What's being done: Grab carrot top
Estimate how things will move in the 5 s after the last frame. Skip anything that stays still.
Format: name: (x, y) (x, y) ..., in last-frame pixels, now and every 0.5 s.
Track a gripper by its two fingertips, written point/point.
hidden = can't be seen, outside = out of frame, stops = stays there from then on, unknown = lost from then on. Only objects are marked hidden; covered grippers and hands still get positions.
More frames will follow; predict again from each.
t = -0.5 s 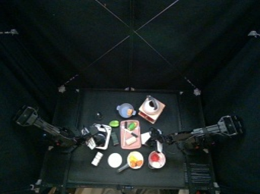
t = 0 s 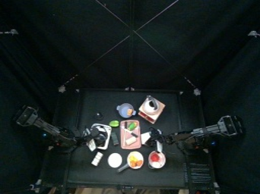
right gripper: (149, 145)/(149, 138) (144, 144)/(146, 137) (139, 143)/(143, 136) (138, 145)/(142, 138) (138, 160)/(141, 152) (138, 166)/(140, 157) (137, 165)/(139, 158) (137, 165)/(138, 158) (136, 164)/(138, 158) (135, 161)/(137, 155) (134, 160)/(137, 154)

